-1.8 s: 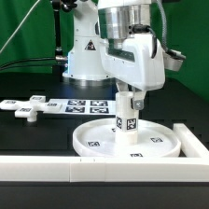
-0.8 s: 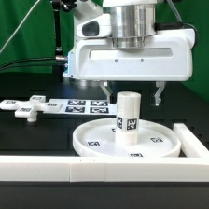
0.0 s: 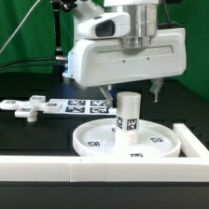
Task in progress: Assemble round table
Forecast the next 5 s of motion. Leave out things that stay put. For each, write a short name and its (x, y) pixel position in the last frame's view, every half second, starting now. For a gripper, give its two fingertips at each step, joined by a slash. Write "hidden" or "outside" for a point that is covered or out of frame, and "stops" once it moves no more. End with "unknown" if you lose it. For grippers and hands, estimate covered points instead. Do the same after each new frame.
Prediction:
gripper: (116, 107)/(148, 102) (122, 109)/(145, 102) (125, 111)/(137, 102) (127, 110)/(133, 103) (125, 109)/(135, 104) (119, 108)/(138, 105) (117, 107)/(139, 106) (116, 106)/(138, 107) (119, 105)/(135, 108) (116, 103)/(143, 107) (117, 85)/(149, 86)

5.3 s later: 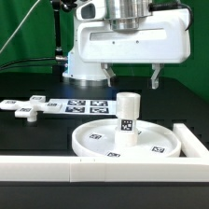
gripper: (117, 86)/(149, 88) (101, 84)/(134, 84) (96, 88)/(130, 86) (86, 91)/(114, 87) (56, 90)/(82, 87) (38, 89)/(66, 87) (20, 100)/(48, 97) (17, 102)/(44, 99) (15, 104)/(42, 100) (14, 108)/(42, 104) (15, 109)/(42, 105)

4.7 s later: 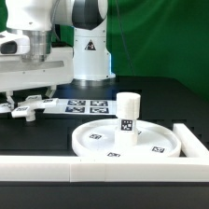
white cross-shaped table base: (28, 107) (30, 107) (30, 107) (45, 98) (73, 85) (104, 75) (122, 69) (127, 75) (128, 82) (127, 87) (126, 88)
gripper: (15, 109)/(42, 105) (15, 110)/(42, 105) (19, 109)/(38, 106) (24, 103)/(43, 100) (65, 81)/(85, 80) (105, 67)/(127, 67) (104, 69)/(126, 68) (115, 73)/(137, 72) (116, 81)/(138, 80) (115, 86)/(136, 84) (115, 86)/(135, 84)

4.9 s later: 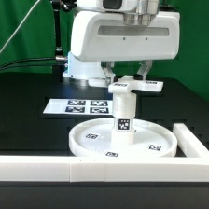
white cylindrical table leg: (124, 119) (124, 119) (127, 119) (128, 120) stops
white round tabletop: (123, 141) (123, 141) (126, 141) (127, 142) stops
white cross-shaped table base: (126, 88) (126, 88) (130, 88) (130, 88) (131, 89) (132, 90) stops
gripper: (115, 86)/(135, 84) (115, 86)/(135, 84) (117, 85)/(141, 85) (118, 86)/(143, 87) (122, 86)/(141, 89) (127, 86)/(137, 89) (129, 85)/(135, 89) (128, 73)/(141, 75) (121, 75)/(152, 76) (119, 77)/(156, 76) (119, 77)/(154, 75)

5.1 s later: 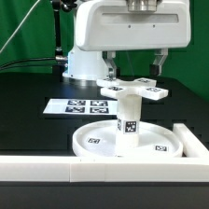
gripper: (119, 78)/(152, 75) (120, 80)/(144, 76) (123, 80)/(132, 75) (131, 81)/(126, 75) (136, 87)/(128, 80) (134, 92)/(126, 84) (129, 91)/(125, 86) (125, 91)/(130, 86) (120, 89)/(139, 87) (118, 88)/(142, 89) (118, 88)/(143, 90)

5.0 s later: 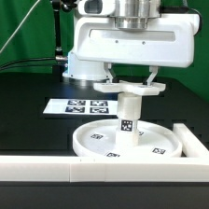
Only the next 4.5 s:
gripper: (118, 88)/(143, 90) (123, 87)/(141, 91) (127, 87)/(136, 93) (126, 79)/(139, 87) (126, 71)/(144, 77) (124, 71)/(156, 73) (120, 73)/(157, 73) (119, 77)/(154, 74) (123, 78)/(148, 74) (130, 80)/(142, 75)

